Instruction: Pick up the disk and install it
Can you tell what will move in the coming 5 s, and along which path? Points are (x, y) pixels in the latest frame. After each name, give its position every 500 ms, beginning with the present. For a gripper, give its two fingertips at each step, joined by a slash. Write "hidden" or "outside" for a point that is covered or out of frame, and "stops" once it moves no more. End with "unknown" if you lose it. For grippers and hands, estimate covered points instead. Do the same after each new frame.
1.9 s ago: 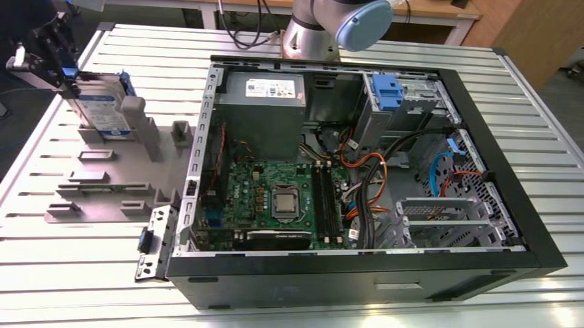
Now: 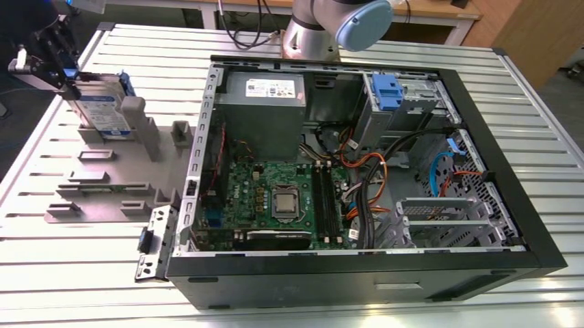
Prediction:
hard disk in blue caddy: (107, 108) (107, 108) (107, 108) (106, 107) (106, 105) (105, 103) (104, 102) (103, 100) stops
gripper: (82, 87)/(76, 99) (82, 87)/(76, 99) (82, 87)/(76, 99) (81, 86)/(75, 98) (80, 85)/(74, 96) (79, 83)/(73, 94) (78, 81)/(71, 92) (76, 79)/(70, 90) stops

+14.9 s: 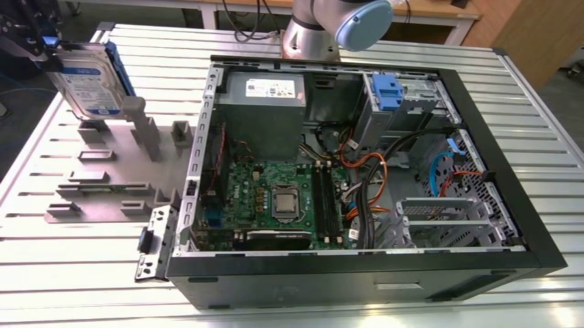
hard disk in blue caddy: (93, 82) (93, 81) (93, 81) (92, 79) (91, 78) (91, 77) (90, 76) (89, 75) stops
gripper: (65, 59)/(58, 71) (64, 59)/(57, 70) (64, 58)/(57, 69) (63, 56)/(55, 68) (62, 56)/(55, 67) (61, 54)/(54, 65) (61, 53)/(54, 65) (60, 52)/(53, 63) (59, 51)/(52, 62) stops

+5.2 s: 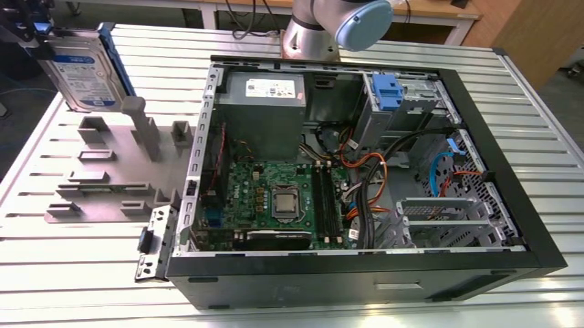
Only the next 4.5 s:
hard disk in blue caddy: (88, 71) (86, 69) (85, 67) (84, 66) (83, 64) (83, 63) (82, 62) (81, 60) stops
gripper: (57, 47)/(50, 59) (56, 45)/(49, 57) (55, 43)/(47, 54) (54, 41)/(46, 53) (53, 41)/(45, 52) (52, 39)/(44, 50) (51, 37)/(43, 48) (50, 35)/(42, 46) stops

